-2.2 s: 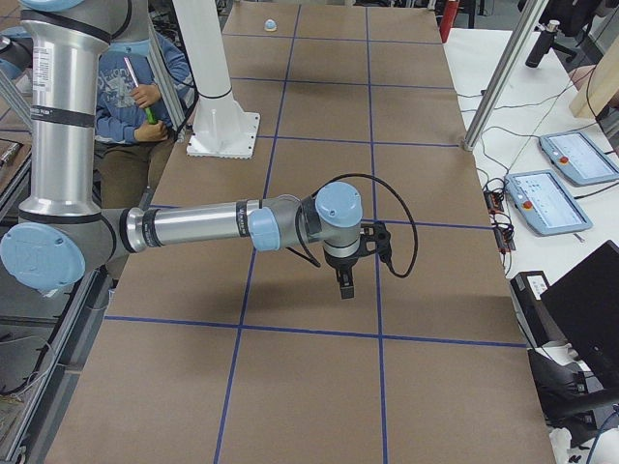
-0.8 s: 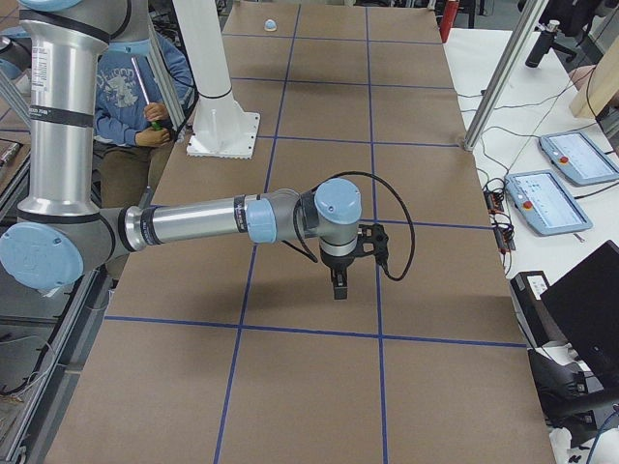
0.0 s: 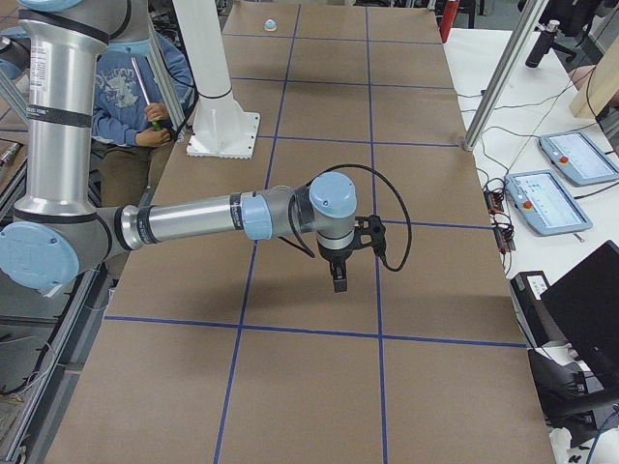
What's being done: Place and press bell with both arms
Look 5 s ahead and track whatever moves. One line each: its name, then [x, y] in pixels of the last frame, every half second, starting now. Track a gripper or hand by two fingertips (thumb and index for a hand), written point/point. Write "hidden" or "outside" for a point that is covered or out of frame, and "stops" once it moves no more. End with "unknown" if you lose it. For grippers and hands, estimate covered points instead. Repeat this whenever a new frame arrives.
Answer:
hand on the left: [163, 130]/[170, 134] [159, 130]/[164, 136] [156, 130]/[159, 136] [154, 130]/[158, 135] [152, 130]/[157, 134] [152, 130]/[158, 134] [155, 131]/[161, 134] [158, 132]/[164, 135] [161, 132]/[168, 137] [163, 137]/[169, 141] [163, 138]/[169, 143]
robot's left gripper: outside outside/[327, 4] [319, 6]/[316, 14] [309, 14]/[305, 22] [294, 15]/[290, 23] [284, 12]/[278, 19] [280, 13]/[273, 20] [278, 15]/[272, 22] [279, 20]/[272, 27] [277, 23]/[271, 30] [273, 23]/[268, 30]
robot's right gripper: [335, 254]/[339, 286] [332, 250]/[338, 282] [327, 248]/[333, 280] [328, 240]/[333, 271] [328, 236]/[335, 267] [327, 234]/[335, 264] [324, 233]/[333, 263] stops

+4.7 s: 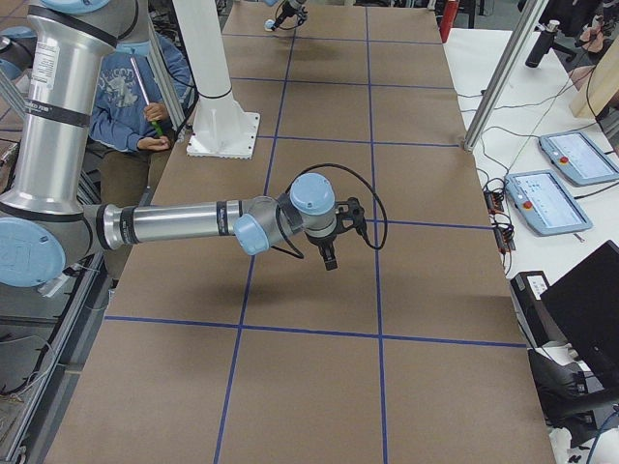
small blue and white bell: [271, 25] [271, 25] [271, 25] [271, 25] [271, 25] [271, 25] [271, 25] [271, 25] [272, 25] [277, 28] [295, 40]
robot's left gripper: [276, 24]/[270, 31] [272, 22]/[267, 29] [272, 21]/[266, 29] [271, 22]/[266, 29] [270, 22]/[265, 29] [270, 22]/[264, 29] [269, 24]/[264, 29] [269, 25]/[265, 30] [269, 27]/[265, 31] [272, 26]/[268, 31] [293, 40]/[288, 44]

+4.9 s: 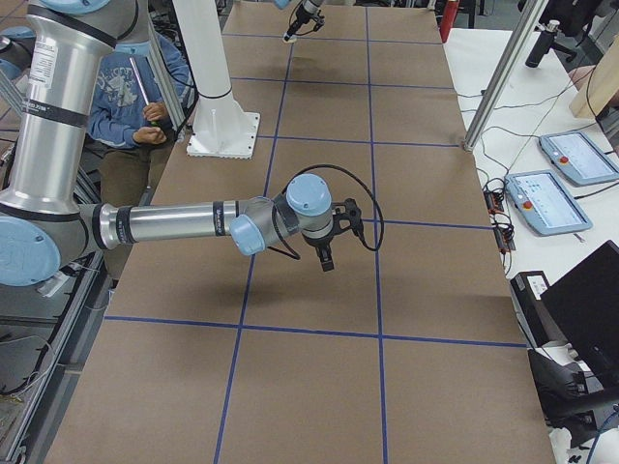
small blue and white bell: [290, 37] [322, 59] [352, 82] [346, 105] [341, 128] [339, 137] [339, 137] [339, 137] hidden hidden hidden
hand on the left: [159, 129]/[165, 134] outside outside outside outside outside outside outside outside outside [60, 47]/[67, 43]
robot's left gripper: [289, 38]/[284, 42] [324, 50]/[319, 56] [348, 77]/[345, 85] [346, 120]/[347, 129] [337, 132]/[339, 142] [333, 135]/[335, 144] [333, 135]/[335, 144] [334, 134]/[336, 144] [343, 124]/[347, 137] [355, 99]/[359, 109] [350, 62]/[350, 68]
robot's right gripper: [319, 234]/[328, 264] [322, 233]/[330, 262] [323, 235]/[331, 265] [322, 239]/[330, 268] [322, 239]/[330, 268] [322, 240]/[329, 270] [322, 240]/[329, 270] [322, 240]/[330, 270] [329, 233]/[335, 262] [346, 194]/[349, 219] [337, 151]/[336, 169]

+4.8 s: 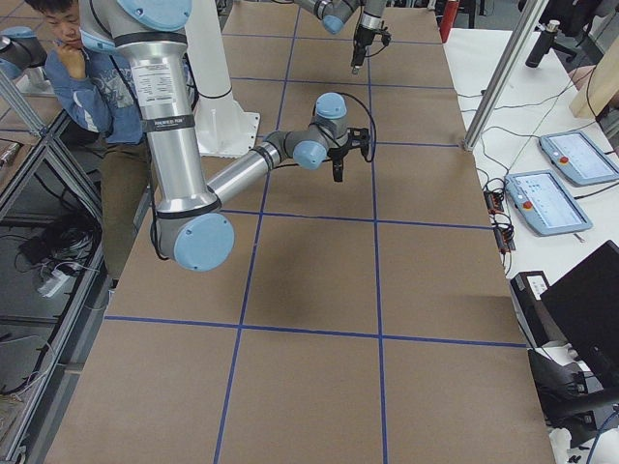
hand on the left: [58, 46]/[64, 43] [64, 47]/[72, 43] [69, 48]/[80, 43] [70, 48]/[83, 43] [67, 48]/[82, 43] [66, 46]/[82, 42] [66, 44]/[82, 41] [68, 44]/[83, 41] [71, 45]/[83, 42] outside outside
robot's left gripper: [351, 77]/[353, 84] [349, 47]/[347, 53] [347, 39]/[345, 45] [347, 39]/[345, 44] [347, 39]/[345, 45] [347, 39]/[345, 45] [347, 40]/[345, 45] [349, 33]/[347, 38] [346, 17]/[343, 23] [341, 2]/[336, 8] outside/[333, 0]
robot's right gripper: [343, 167]/[343, 189] [330, 135]/[329, 145] [335, 128]/[335, 128] [341, 131]/[341, 131] [342, 135]/[342, 135] [343, 133]/[343, 133] [346, 131]/[346, 131] [349, 152]/[349, 152] [350, 186]/[350, 191] [343, 226]/[347, 250] [335, 273]/[342, 305]

